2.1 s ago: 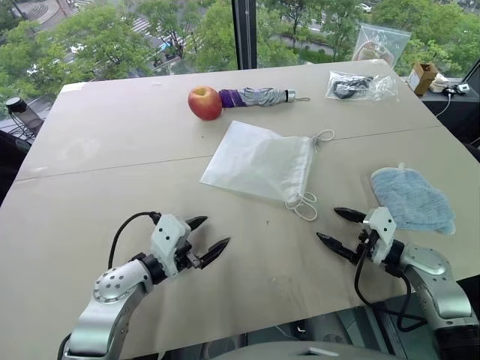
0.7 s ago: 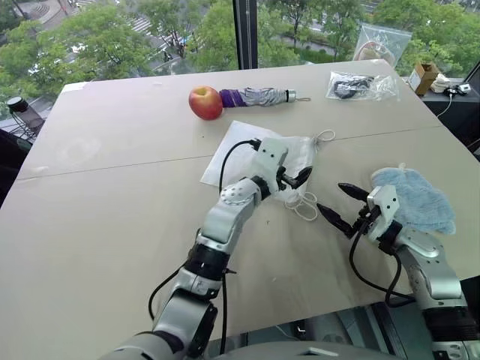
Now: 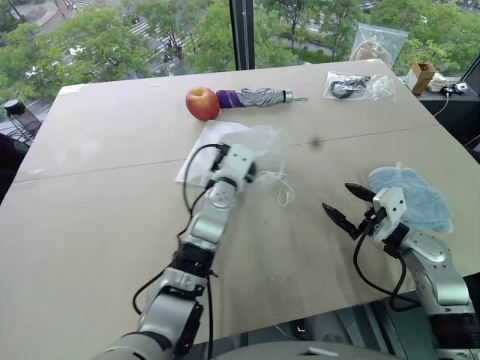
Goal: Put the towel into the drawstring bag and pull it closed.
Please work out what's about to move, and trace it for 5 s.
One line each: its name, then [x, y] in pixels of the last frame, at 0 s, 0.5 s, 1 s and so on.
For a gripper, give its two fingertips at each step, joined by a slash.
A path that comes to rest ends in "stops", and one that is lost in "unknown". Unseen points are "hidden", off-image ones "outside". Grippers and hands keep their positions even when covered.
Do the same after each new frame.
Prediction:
white drawstring bag: [229, 155] [155, 180] [154, 180] [150, 181] [143, 181] [152, 170] [179, 159] [206, 154] [225, 149] [237, 149] [252, 155]
light blue towel: [413, 200] [413, 200] [413, 200] [413, 200] [413, 200] [413, 200] [414, 200] [416, 199] [414, 199] [376, 187] [315, 168]
left gripper: [251, 159]/[255, 164] [221, 155]/[227, 157] [215, 147]/[237, 151] [187, 152]/[210, 157] [179, 155]/[194, 159] [186, 153]/[190, 154] [205, 155]/[209, 156] [229, 157]/[233, 159] [244, 157]/[248, 158] [254, 154]/[259, 156] [270, 162]/[275, 165]
right gripper: [322, 202]/[344, 184] [319, 203]/[341, 184] [317, 201]/[338, 181] [312, 193]/[332, 169] [311, 187]/[330, 161] [323, 183]/[344, 159] [351, 183]/[373, 164] [384, 188]/[405, 175] [401, 195]/[415, 188] [366, 187]/[369, 184] [317, 167]/[320, 164]

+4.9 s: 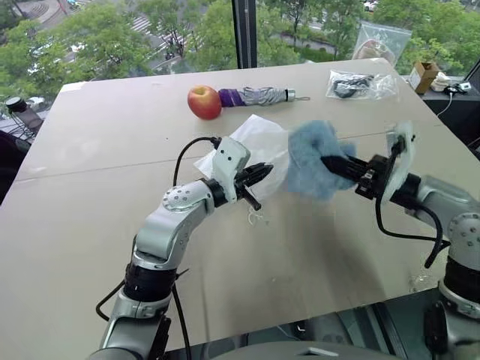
white drawstring bag: [251, 155] [259, 151] [241, 107] [245, 100] [247, 92] [243, 131] [241, 133] [240, 123] [240, 110] [239, 97] [254, 136]
light blue towel: [318, 160] [305, 200] [295, 180] [294, 155] [289, 164] [289, 178] [287, 178] [288, 166] [289, 152] [289, 137] [296, 161]
left gripper: [269, 163]/[274, 166] [277, 160]/[282, 163] [286, 165]/[291, 168] [293, 160]/[298, 164] [292, 155]/[295, 160] [279, 150]/[283, 152] [280, 160]/[283, 162] [286, 161]/[290, 164] [293, 162]/[298, 165] [301, 163]/[305, 167] [294, 158]/[299, 161]
right gripper: [320, 159]/[323, 156] [304, 200]/[307, 196] [285, 169]/[287, 165] [290, 145]/[293, 141] [288, 153]/[293, 148] [304, 168]/[308, 165] [281, 190]/[295, 175] [283, 175]/[292, 166] [285, 158]/[292, 152] [287, 142]/[291, 138] [296, 148]/[300, 145]

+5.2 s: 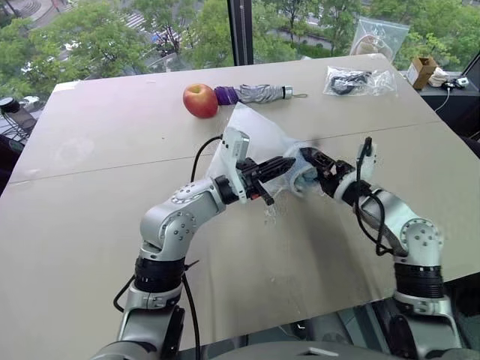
white drawstring bag: [259, 151] [266, 158] [260, 138] [253, 114] [269, 155] [282, 160] [290, 164] [291, 164] [292, 165] [293, 168] [293, 170]
light blue towel: [299, 170] [293, 184] [284, 170] [282, 141] [289, 173] [293, 177] [296, 181] [296, 180] [295, 179] [296, 180] [297, 183]
left gripper: [292, 157]/[296, 159] [292, 158]/[297, 160] [296, 164]/[300, 167] [297, 167]/[301, 171] [296, 162]/[300, 166] [290, 156]/[293, 159] [286, 152]/[289, 155] [285, 154]/[289, 156] [284, 155]/[288, 157] [283, 162]/[288, 166] [276, 182]/[283, 192]
right gripper: [299, 150]/[304, 148] [291, 183]/[295, 180] [280, 180]/[285, 177] [283, 149]/[287, 145] [283, 166]/[288, 161] [295, 179]/[305, 169] [318, 176]/[332, 165] [321, 167]/[331, 159] [325, 158]/[330, 154] [327, 140]/[330, 138] [324, 141]/[327, 139]

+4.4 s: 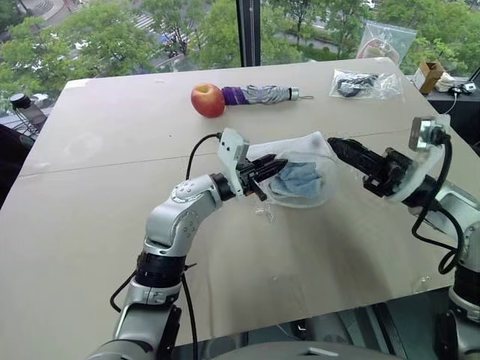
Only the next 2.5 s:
white drawstring bag: [293, 168] [293, 170] [293, 172] [292, 173] [289, 172] [290, 139]
light blue towel: [296, 179] [297, 182] [297, 185] [298, 187] [296, 185] [293, 145]
left gripper: [284, 158]/[289, 160] [277, 178]/[284, 187] [270, 197]/[278, 214] [262, 213]/[271, 231] [248, 196]/[252, 199] [158, 142]/[163, 143]
right gripper: [327, 140]/[330, 138] [325, 141]/[328, 139] [322, 141]/[325, 139] [324, 139]/[327, 137] [333, 124]/[336, 121] [374, 95]/[378, 93]

